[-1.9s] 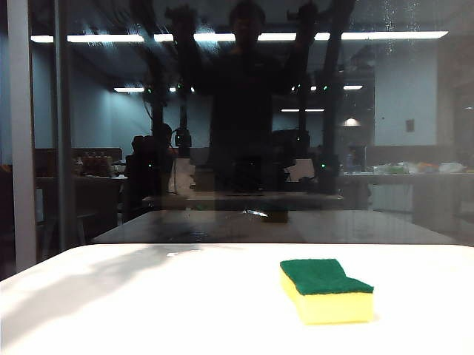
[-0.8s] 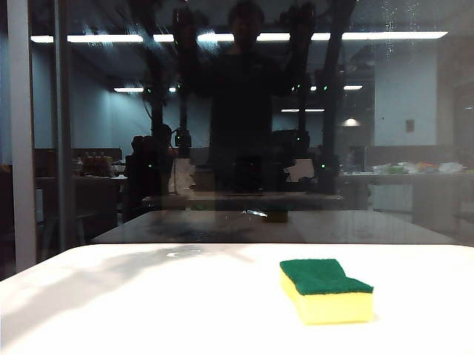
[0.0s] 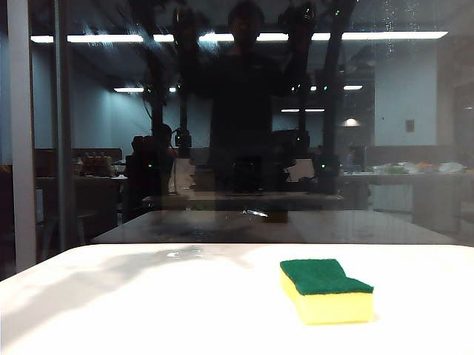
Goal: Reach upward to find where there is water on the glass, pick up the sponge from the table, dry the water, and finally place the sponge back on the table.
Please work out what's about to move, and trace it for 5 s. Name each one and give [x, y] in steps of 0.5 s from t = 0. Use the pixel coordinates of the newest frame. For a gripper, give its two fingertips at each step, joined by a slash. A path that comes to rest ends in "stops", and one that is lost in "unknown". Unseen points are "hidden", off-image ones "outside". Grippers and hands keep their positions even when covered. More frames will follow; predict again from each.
robot's right gripper: outside outside outside outside outside outside outside outside [432, 110]/outside [375, 187]/[436, 211] [327, 230]/[387, 256]

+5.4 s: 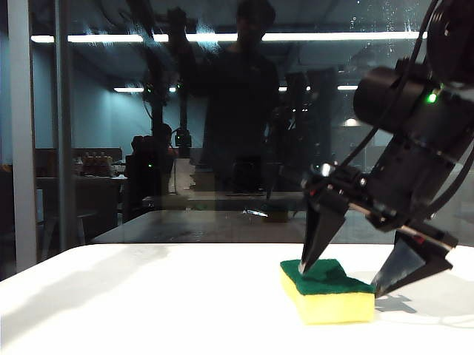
yellow and green sponge: [326, 291] [326, 291] [324, 292] [318, 292] [323, 274] [329, 188] [321, 62] [318, 0] hidden hidden hidden
robot's right gripper: [300, 270]/[365, 296] [295, 264]/[358, 292] [288, 276]/[336, 297] [310, 297]/[318, 301] [314, 295]/[317, 296] [313, 174]/[315, 175] [313, 42]/[315, 42] outside outside outside outside

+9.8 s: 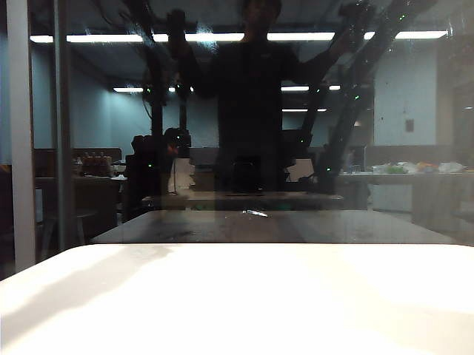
yellow and green sponge: hidden hidden hidden hidden hidden hidden hidden hidden hidden [471, 139] [408, 199]
robot's right gripper: outside outside outside outside outside outside outside outside outside [472, 131]/outside [391, 190]/[393, 191]

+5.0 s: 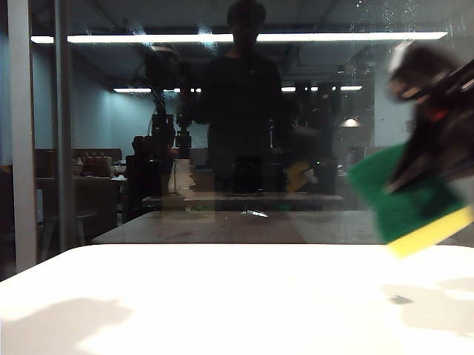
yellow and green sponge: [409, 198] [369, 260] [362, 271] [346, 295] [343, 299] stops
robot's right gripper: [391, 189]/[393, 190] [352, 247]/[354, 248] [346, 258]/[348, 259] [329, 251]/[364, 265] [359, 226]/[359, 226] [392, 144]/[393, 144] [471, 112]/[472, 112] outside outside outside outside

